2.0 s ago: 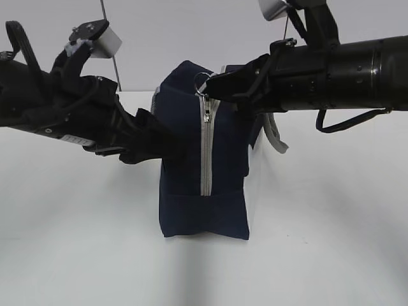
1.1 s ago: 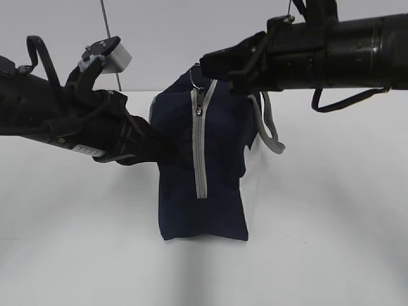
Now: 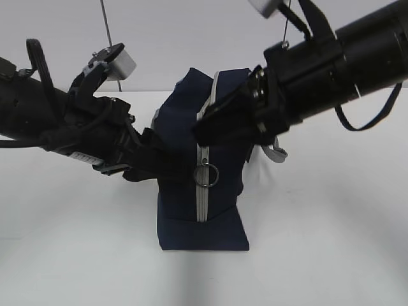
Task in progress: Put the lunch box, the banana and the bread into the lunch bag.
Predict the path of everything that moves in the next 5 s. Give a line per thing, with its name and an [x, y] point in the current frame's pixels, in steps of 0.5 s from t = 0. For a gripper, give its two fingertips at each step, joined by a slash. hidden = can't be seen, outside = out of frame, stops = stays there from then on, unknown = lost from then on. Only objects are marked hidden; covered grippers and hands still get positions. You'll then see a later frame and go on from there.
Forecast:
robot's left gripper: [176, 165]/[193, 172] [169, 176]/[186, 188] [163, 192]/[178, 207] [162, 193]/[177, 209] [162, 193]/[177, 210] [162, 193]/[177, 210] [162, 194]/[177, 210] [162, 194]/[177, 210] [162, 194]/[177, 210] [162, 195]/[176, 210] [163, 201]/[176, 216]
robot's right gripper: [196, 139]/[206, 121] [228, 248]/[232, 218] [213, 232]/[218, 202] [200, 213]/[208, 186] [192, 205]/[199, 183] [187, 186]/[197, 169] [189, 182]/[193, 175] [189, 189]/[194, 179] [193, 184]/[193, 184] [211, 192]/[211, 192] [206, 150]/[206, 150]

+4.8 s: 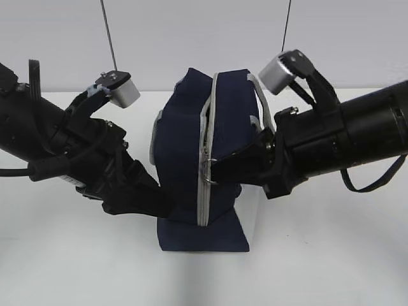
navy lunch bag with grey zipper: [206, 161] [207, 157] [207, 154] [207, 152] [204, 149] [201, 146] [199, 144] stops
robot's left gripper: [162, 196]/[176, 211] [164, 202]/[176, 217] [173, 200]/[179, 205] [179, 199]/[179, 199] [176, 177]/[184, 181] [166, 151]/[189, 155] [126, 143]/[143, 165] [128, 140]/[143, 158] [118, 158]/[129, 173] [135, 145]/[142, 154] [140, 137]/[153, 151]
robot's right gripper: [213, 180]/[213, 180] [208, 125]/[208, 125] [213, 96]/[213, 96] [212, 84]/[212, 84] [212, 82]/[212, 82] [211, 82]/[211, 82] [211, 85]/[211, 85] [210, 88]/[210, 88] stops

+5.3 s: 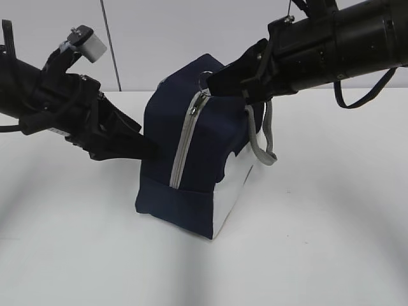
navy lunch bag with grey zipper: [198, 144] [196, 142] [202, 146] [213, 156] [220, 161] [221, 163] [219, 164] [217, 165] stops
robot's left gripper: [146, 138]/[158, 153] [155, 143]/[164, 150] [172, 147]/[173, 147] [203, 169]/[203, 170] [205, 179]/[205, 179] [206, 182]/[206, 182] [199, 175]/[204, 178] [170, 131]/[181, 105] [180, 135]/[194, 111] [193, 126]/[194, 125] [195, 133]/[196, 132]
robot's right gripper: [209, 90]/[209, 90] [207, 92]/[207, 92] [210, 88]/[210, 88] [213, 71]/[213, 71] [221, 57]/[221, 57] [237, 57]/[237, 57] [229, 56]/[229, 56] [229, 66]/[229, 66] [229, 67]/[229, 67] [229, 71]/[229, 71] [234, 53]/[234, 53]

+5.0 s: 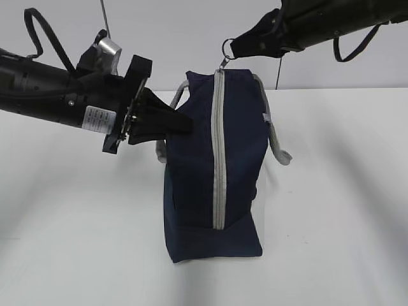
navy lunch bag with grey zipper: [215, 164] [215, 166] [214, 170] [212, 170] [212, 170] [212, 171] [214, 172] [214, 170] [213, 166] [209, 166] [206, 166]
robot's left gripper: [195, 133]/[196, 132] [196, 143]/[197, 143] [196, 150]/[197, 148] [155, 135]/[165, 107] [133, 82]/[146, 59] [179, 100]/[193, 82] [200, 96]/[202, 95] [208, 88]/[209, 87] [207, 73]/[207, 73] [189, 80]/[196, 75] [143, 100]/[166, 87]
robot's right gripper: [234, 53]/[234, 53] [218, 58]/[218, 58] [212, 70]/[213, 70] [211, 66]/[211, 66] [212, 69]/[212, 69] [212, 70]/[212, 70] [212, 71]/[212, 71] [215, 81]/[215, 81] [224, 92]/[224, 92] [210, 70]/[223, 67] [223, 85]/[243, 88]

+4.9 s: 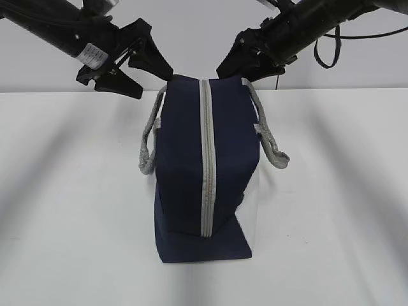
robot's left gripper: [150, 94]/[172, 80] [112, 100]/[134, 94] [42, 60]/[72, 59] outside outside stops
robot's right gripper: [221, 82]/[238, 84] [246, 60]/[271, 65] [301, 38]/[334, 42] outside outside stops

